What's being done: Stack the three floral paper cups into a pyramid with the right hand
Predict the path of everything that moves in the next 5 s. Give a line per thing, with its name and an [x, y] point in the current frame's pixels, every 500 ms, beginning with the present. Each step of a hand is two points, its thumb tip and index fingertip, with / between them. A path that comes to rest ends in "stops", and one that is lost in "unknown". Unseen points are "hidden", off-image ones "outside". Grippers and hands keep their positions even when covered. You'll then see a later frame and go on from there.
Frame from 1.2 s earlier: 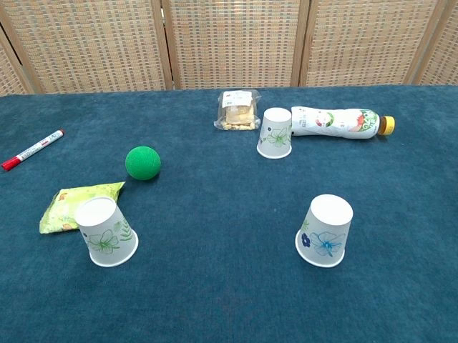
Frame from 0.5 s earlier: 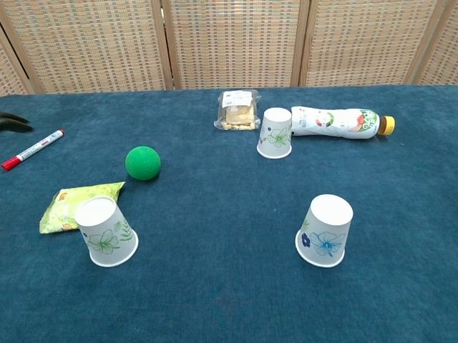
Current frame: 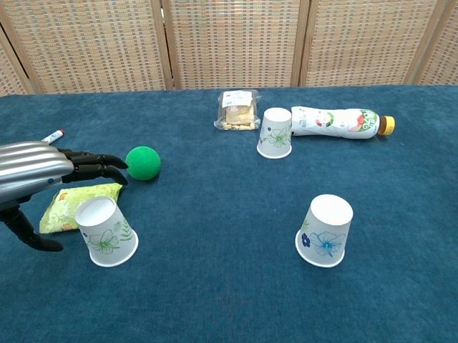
green floral paper cup: [107, 232] [119, 223] [185, 213] [241, 219] [270, 234] stops
left robot hand: [62, 248]/[127, 184] [94, 235]/[128, 198] [166, 222]/[195, 188] [222, 228]/[259, 191] [251, 242]/[298, 200] [199, 198]/[259, 114] [32, 127]/[58, 29] outside outside outside outside
right robot hand: outside outside outside outside outside outside outside [363, 113]/[314, 41] [261, 122]/[232, 73] [267, 138]/[248, 106] [268, 126]/[259, 107]

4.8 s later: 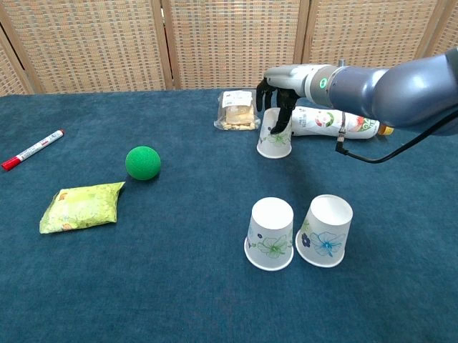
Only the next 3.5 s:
green floral paper cup: [275, 134] [269, 121] [281, 110] [321, 147] [313, 178] [313, 188] stops
right robot hand: [271, 132]/[259, 111] [264, 116]/[258, 102] [282, 104]/[268, 86] [324, 147]/[302, 125] [317, 181]/[293, 158] [326, 199]/[278, 164] [362, 180]/[265, 96] outside

